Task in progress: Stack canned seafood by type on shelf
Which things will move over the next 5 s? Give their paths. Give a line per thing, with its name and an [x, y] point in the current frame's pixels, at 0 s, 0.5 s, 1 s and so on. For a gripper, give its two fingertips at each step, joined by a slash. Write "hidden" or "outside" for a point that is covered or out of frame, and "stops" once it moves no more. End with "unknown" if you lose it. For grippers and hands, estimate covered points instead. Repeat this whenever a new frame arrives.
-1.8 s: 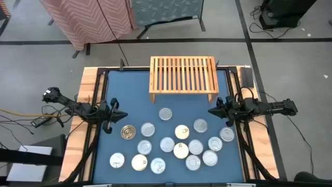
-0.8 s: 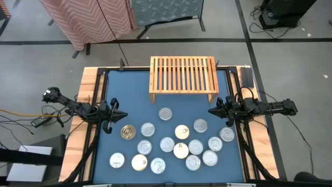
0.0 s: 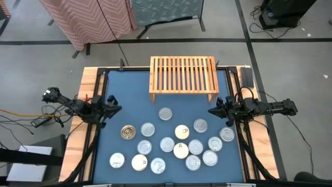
silver seafood can: [165, 114] [165, 114] [165, 114] [165, 114] [165, 114] [165, 114] [165, 114] [165, 114] [165, 114] [161, 117] [157, 118]
robot's left gripper: [122, 108]/[122, 108] [110, 89]/[110, 90] [113, 85]/[113, 85] [123, 97]/[123, 97] [125, 101]/[125, 101] [124, 112]/[124, 113] [125, 109]/[125, 109] [135, 110]/[135, 110] stops
robot's right gripper: [208, 111]/[208, 111] [212, 105]/[212, 105] [217, 96]/[217, 96] [184, 113]/[184, 113] [172, 113]/[172, 113] [159, 120]/[159, 120] [167, 114]/[167, 114] [170, 114]/[170, 114] [169, 113]/[169, 113] [170, 112]/[170, 112] [161, 115]/[161, 115]

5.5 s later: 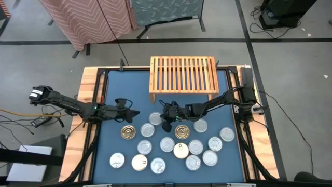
robot's left gripper: [140, 112]/[140, 112] [141, 112]/[141, 113] [144, 115]/[144, 116] [146, 117]/[148, 120] [144, 117]/[147, 118] [147, 118]/[150, 119] [148, 119]/[151, 120] [148, 120]/[152, 122] stops

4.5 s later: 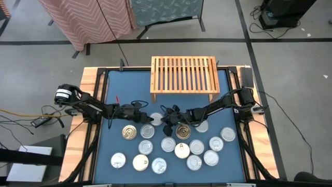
robot's left gripper: [149, 120]/[154, 121] [149, 120]/[154, 121] [150, 121]/[155, 122] [150, 121]/[155, 122] [152, 121]/[155, 122] [154, 121]/[154, 121] [154, 117]/[155, 117] [154, 116]/[156, 116] [154, 116]/[156, 116] [153, 116]/[155, 116] [149, 106]/[149, 107]
robot's right gripper: [163, 121]/[163, 121] [163, 121]/[163, 121] [163, 121]/[163, 121] [163, 121]/[163, 121] [163, 121]/[163, 121] [163, 121]/[163, 121] [163, 116]/[163, 116] [170, 114]/[170, 114] [164, 116]/[164, 116] stops

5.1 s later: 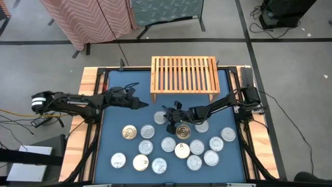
silver seafood can: [160, 117] [160, 117] [160, 117] [155, 118] [153, 118] [153, 118] [153, 118] [159, 115] [158, 110] [160, 109] [162, 112]
robot's left gripper: [148, 105]/[149, 105] [150, 105]/[151, 106] [147, 106]/[147, 106] [146, 106]/[146, 106] [142, 107]/[143, 107] [142, 106]/[145, 107] [142, 109]/[146, 109] [144, 110]/[147, 111] [144, 108]/[148, 108] [145, 107]/[148, 108] [146, 106]/[149, 107]
robot's right gripper: [164, 116]/[164, 116] [166, 116]/[166, 116] [168, 115]/[168, 115] [161, 115]/[161, 115] [156, 118]/[156, 118] [158, 117]/[158, 117] [160, 117]/[160, 117] [162, 117]/[162, 117] [162, 116]/[162, 116] [169, 107]/[169, 107] [166, 108]/[166, 108]

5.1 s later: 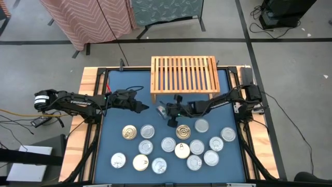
silver seafood can: [162, 112] [161, 115] [160, 116] [160, 114] [159, 111] [157, 109] [154, 111] stops
robot's left gripper: [146, 106]/[149, 107] [148, 109]/[150, 110] [148, 112]/[151, 113] [148, 112]/[151, 113] [148, 111]/[151, 112] [148, 110]/[151, 111] [146, 110]/[149, 115] [148, 106]/[150, 113] stops
robot's right gripper: [165, 109]/[165, 109] [163, 114]/[163, 114] [162, 120]/[162, 120] [163, 117]/[163, 117] [164, 109]/[164, 109] [157, 116]/[157, 116] [158, 114]/[158, 114] stops

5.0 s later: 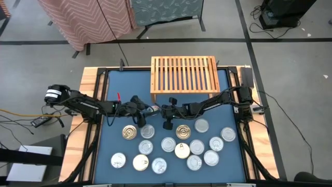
silver seafood can: [154, 111] [154, 115] [152, 97] [152, 84] [156, 86] stops
robot's left gripper: [149, 108]/[151, 113] [150, 113]/[151, 117] [150, 104]/[150, 109] [151, 87]/[149, 91] [153, 83]/[152, 87] [151, 84]/[150, 88] [152, 86]/[151, 90] [150, 85]/[148, 89] [151, 83]/[149, 90] stops
robot's right gripper: [161, 113]/[161, 113] [162, 112]/[162, 112] [170, 100]/[170, 100] [176, 93]/[176, 93] [178, 93]/[178, 93] stops

